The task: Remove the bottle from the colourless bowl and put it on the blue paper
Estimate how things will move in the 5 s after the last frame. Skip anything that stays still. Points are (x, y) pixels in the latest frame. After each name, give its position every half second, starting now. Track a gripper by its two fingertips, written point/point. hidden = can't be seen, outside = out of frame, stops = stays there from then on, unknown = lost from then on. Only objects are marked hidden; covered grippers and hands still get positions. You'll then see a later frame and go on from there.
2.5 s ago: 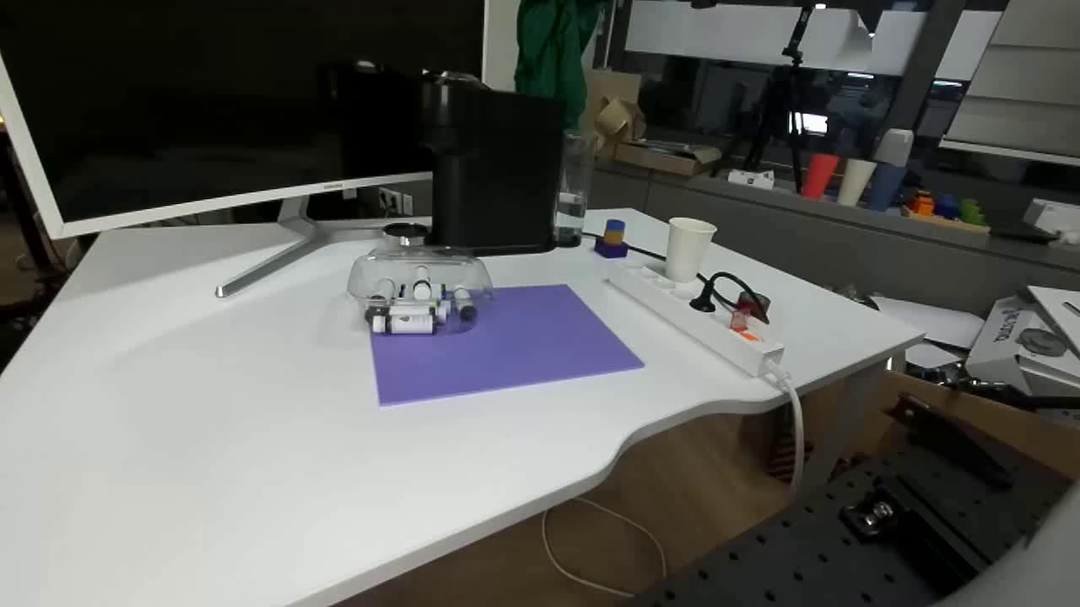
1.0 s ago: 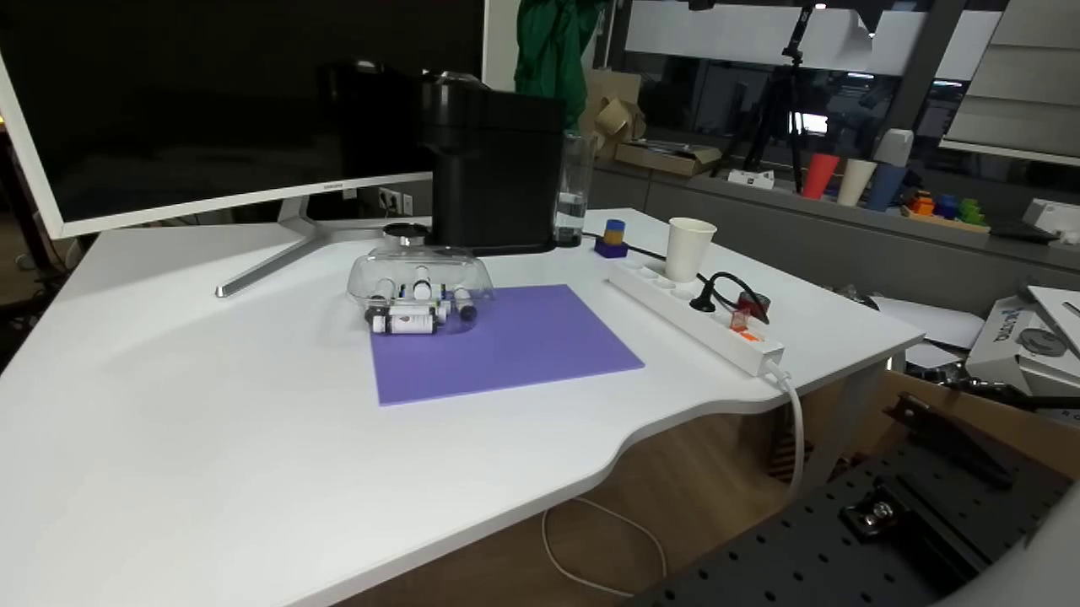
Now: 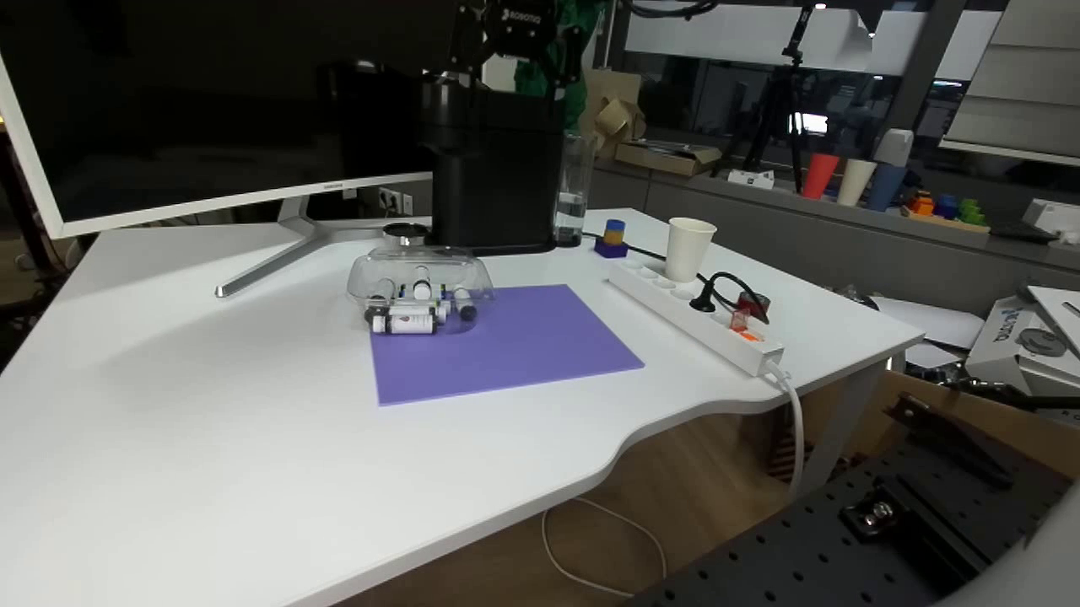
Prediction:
small white bottle: (422, 285) (422, 285) (422, 285) (422, 285) (422, 285) (422, 285) (422, 285) (416, 281) (407, 261) (432, 279) (426, 284)
gripper: (542, 119)/(473, 111) (497, 186)/(430, 184) (475, 204)/(409, 200) (480, 241)/(416, 245) (464, 262)/(404, 270) (448, 267)/(389, 276) (436, 274)/(377, 284) (423, 288)/(382, 295) (400, 284)/(390, 286) (423, 261)/(423, 261) (488, 258)/(483, 259)

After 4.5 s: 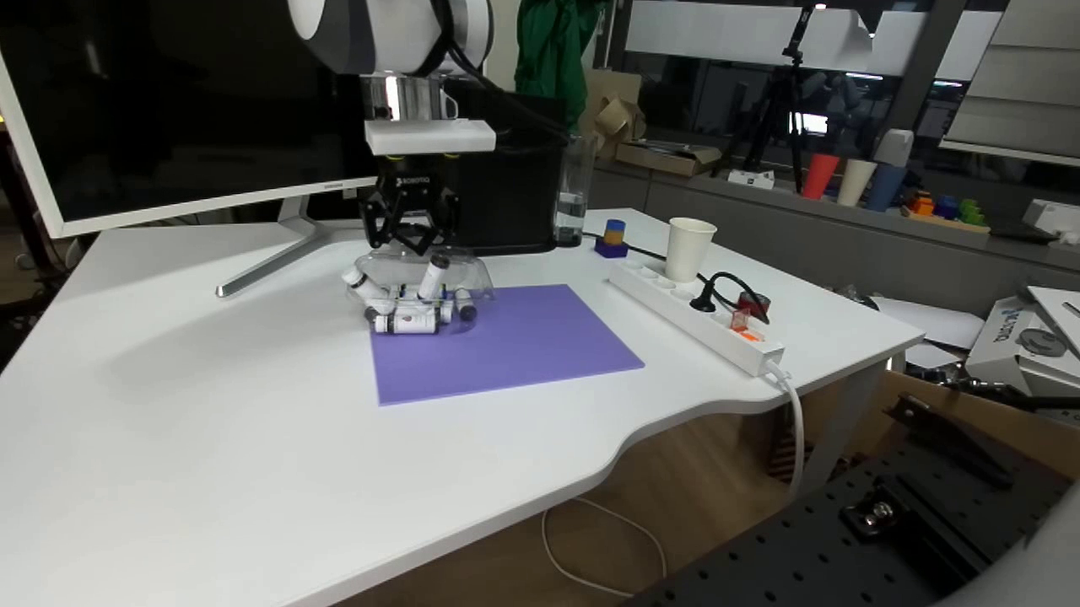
small white bottle: (368, 290) (369, 291) (370, 293) (371, 293) (371, 293) (371, 293) (371, 291) (371, 286) (375, 267) (413, 228) (491, 205)
gripper: (419, 262)/(419, 262) (484, 257)/(482, 258) (489, 261)/(453, 266) (443, 241)/(376, 252) (404, 250)/(336, 266) (400, 267)/(335, 286) (400, 279)/(352, 295) (386, 288)/(364, 295) (389, 274)/(371, 279) (425, 225)/(404, 226) (506, 196)/(487, 192)

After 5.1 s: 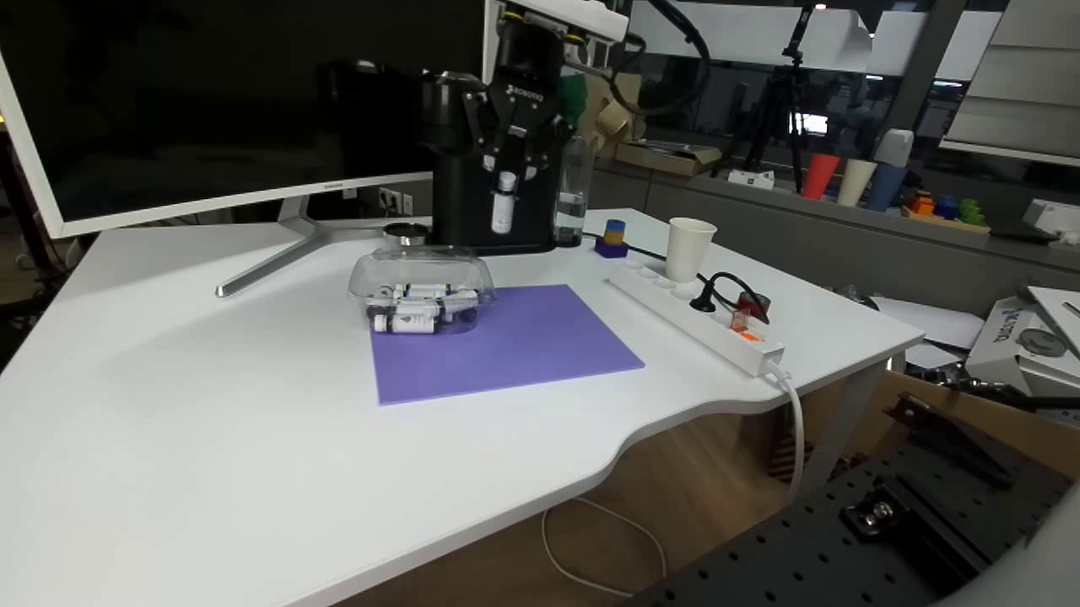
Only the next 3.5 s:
small white bottle: (503, 202) (537, 230) (548, 266) (544, 285) (541, 292) stops
gripper: (516, 198)/(496, 193) (547, 227)/(529, 220) (556, 262)/(540, 254) (550, 281)/(537, 272) (547, 286)/(533, 277) (550, 277)/(513, 253) (548, 226)/(489, 203) (534, 170)/(464, 161)

